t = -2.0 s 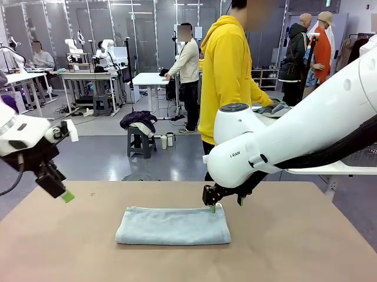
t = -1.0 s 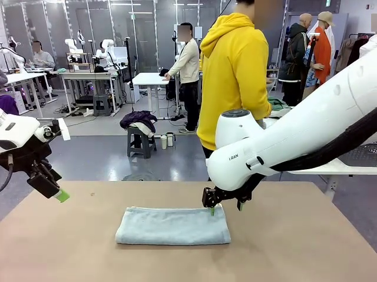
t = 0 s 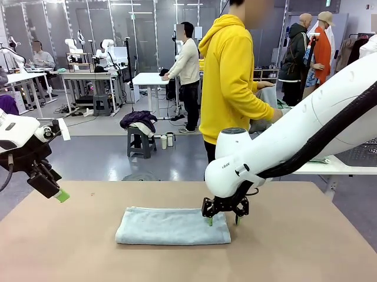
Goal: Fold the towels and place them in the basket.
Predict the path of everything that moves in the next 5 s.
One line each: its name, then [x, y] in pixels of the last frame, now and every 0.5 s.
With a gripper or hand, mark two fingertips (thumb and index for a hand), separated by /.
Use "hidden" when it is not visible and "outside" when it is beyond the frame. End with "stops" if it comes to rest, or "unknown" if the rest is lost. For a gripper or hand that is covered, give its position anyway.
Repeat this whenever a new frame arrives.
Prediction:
light blue towel: [173, 226] [175, 226] [178, 225] [179, 225] [186, 221] [177, 222] [170, 223] [166, 223] stops
gray towel: [265, 107] [266, 110] [266, 115] [287, 95] hidden hidden hidden hidden hidden hidden hidden
hand on the left: [282, 110]/[284, 115] [289, 97]/[291, 100] [293, 92]/[295, 96] [306, 85]/[308, 89] outside outside outside outside outside outside outside
hand on the right: [269, 86]/[274, 85] [269, 86]/[274, 84] [271, 86]/[276, 85] [281, 82]/[287, 81] outside outside outside outside outside outside outside
robot's right gripper: [236, 225]/[211, 225] [229, 224]/[213, 223] [221, 223]/[217, 222] [220, 220]/[219, 220] [224, 199]/[222, 199] [188, 197]/[186, 198] [163, 212]/[161, 212] [156, 215]/[143, 214] [162, 211]/[137, 208] [166, 207]/[140, 203] [164, 208]/[138, 204]

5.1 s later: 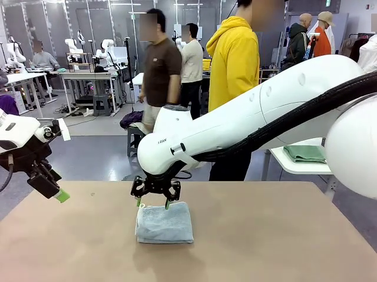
light blue towel: [164, 224] [164, 224] [164, 224] [164, 224] [164, 224] [164, 224] [164, 224] [164, 224] [160, 223] stops
robot's right gripper: [164, 208]/[138, 204] [164, 208]/[138, 204] [168, 197]/[142, 190] [199, 210]/[175, 197] [198, 217]/[179, 201] [195, 224]/[178, 206] [192, 226]/[175, 208] [180, 223]/[171, 212] [177, 220]/[170, 213] [172, 219]/[171, 218] [172, 219]/[171, 218]

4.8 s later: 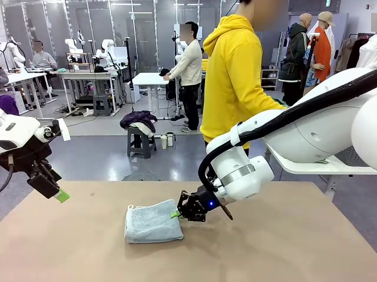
light blue towel: [153, 223] [163, 222] [172, 221] [217, 218] [262, 216] [281, 216] [287, 217] stops
hand on the left: outside outside [282, 143]/[283, 147] [263, 147]/[260, 152] [252, 149]/[245, 155] [253, 149]/[247, 155] [250, 152]/[243, 158] [244, 161]/[236, 167] [245, 164]/[237, 170] [242, 160]/[234, 166] [246, 145]/[239, 150]
hand on the right: outside outside outside outside outside outside outside outside outside [244, 126]/[244, 132] [268, 110]/[274, 110]
robot's right gripper: [172, 218]/[171, 218] [172, 219]/[171, 218] [183, 215]/[182, 214] [237, 208]/[236, 208] [281, 214]/[281, 213] [306, 210]/[305, 210] [313, 212]/[301, 205] [329, 209]/[306, 199] stops

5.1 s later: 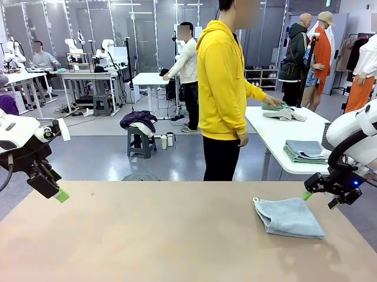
cream towel: [285, 115] [285, 115] [279, 116] [273, 118] [267, 120] [260, 122] [252, 122] [242, 114] [228, 104] [201, 102] [170, 125]
hand on the left: [247, 141]/[240, 146] [228, 143]/[221, 147] [233, 139]/[227, 144] [226, 141]/[220, 146] [206, 147]/[200, 152] [200, 149]/[195, 153] [191, 151]/[187, 155] [215, 129]/[213, 135] [217, 109]/[218, 117] [188, 93]/[188, 99] [178, 89]/[177, 95]
hand on the right: [274, 106]/[281, 105] [278, 114]/[283, 113] [275, 118]/[281, 118] [271, 120]/[277, 120] [269, 122]/[275, 121] [258, 123]/[264, 122] [250, 124]/[256, 124] [243, 111]/[246, 117] [234, 99]/[232, 106] [211, 92]/[206, 102] [185, 90]/[181, 100]
robot's left gripper: [65, 198]/[59, 180] [54, 167]/[47, 150] [36, 177]/[30, 159] [34, 185]/[28, 167] stops
robot's right gripper: [329, 207]/[305, 198] [322, 170]/[302, 167] [316, 172]/[300, 180] stops

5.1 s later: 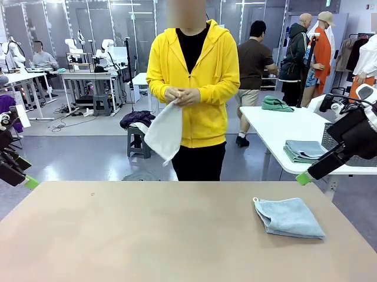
cream towel: [164, 132] [188, 146] [181, 154] [177, 151] [166, 205] [163, 230] stops
hand on the left: [180, 90]/[178, 97] [176, 109]/[178, 116] [163, 120]/[163, 127] [131, 111]/[130, 120] [128, 159]/[127, 166] [137, 179]/[135, 186] [148, 178]/[145, 184] [160, 180]/[156, 186] [212, 168]/[206, 174] outside outside
hand on the right: [180, 90]/[176, 100] [186, 123]/[187, 133] [216, 135]/[210, 143] [222, 112]/[212, 121] [216, 158]/[210, 168] [220, 176]/[220, 184] [226, 164]/[228, 171] [228, 154]/[230, 160] [226, 137]/[226, 142] outside outside
robot's left gripper: [35, 187]/[29, 169] [35, 187]/[29, 169] [35, 187]/[29, 169] [35, 187]/[29, 169] [35, 187]/[29, 169] [35, 187]/[29, 169] [35, 187]/[29, 169] [35, 187]/[29, 169] [50, 198]/[54, 174] [79, 227]/[90, 199] [88, 234]/[98, 207]
robot's right gripper: [315, 169]/[300, 181] [315, 169]/[300, 181] [315, 169]/[300, 181] [315, 169]/[300, 181] [315, 169]/[300, 181] [315, 169]/[300, 181] [315, 169]/[300, 181] [315, 169]/[300, 181] [277, 169]/[269, 192] [220, 203]/[221, 238] [216, 213]/[216, 247]

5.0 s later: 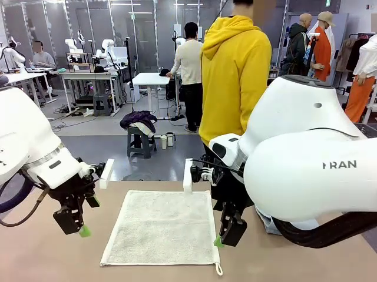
green towel: hidden hidden [276, 105] [267, 112] [264, 118] [267, 121] [268, 123] [276, 121] [306, 103] [293, 119] [273, 123]
hand on the left: outside outside outside outside [276, 105]/[276, 111] [280, 106]/[278, 112] [279, 112]/[276, 118] [294, 105]/[291, 111] [313, 85]/[312, 92] [290, 108]/[287, 114] [275, 110]/[271, 116]
hand on the right: outside outside [265, 100]/[269, 101] [262, 95]/[265, 96] [260, 92]/[263, 92] outside outside [279, 86]/[284, 86] [289, 76]/[294, 79] [279, 92]/[283, 95] outside
robot's left gripper: [88, 234]/[98, 207] [88, 235]/[98, 207] [93, 252]/[103, 224] [98, 265]/[108, 237] [100, 276]/[108, 248] [100, 278]/[107, 251] [102, 278]/[109, 251] [103, 278]/[110, 252] [104, 277]/[109, 259] [106, 272]/[109, 259] [109, 267]/[109, 265]
robot's right gripper: [216, 213]/[216, 247] [216, 214]/[216, 249] [214, 236]/[216, 272] [214, 244]/[214, 278] [214, 245]/[212, 277] [206, 248]/[206, 280] [206, 247]/[209, 278] [212, 247]/[214, 277] [215, 251]/[216, 276] [212, 254]/[213, 271] [212, 259]/[212, 263]

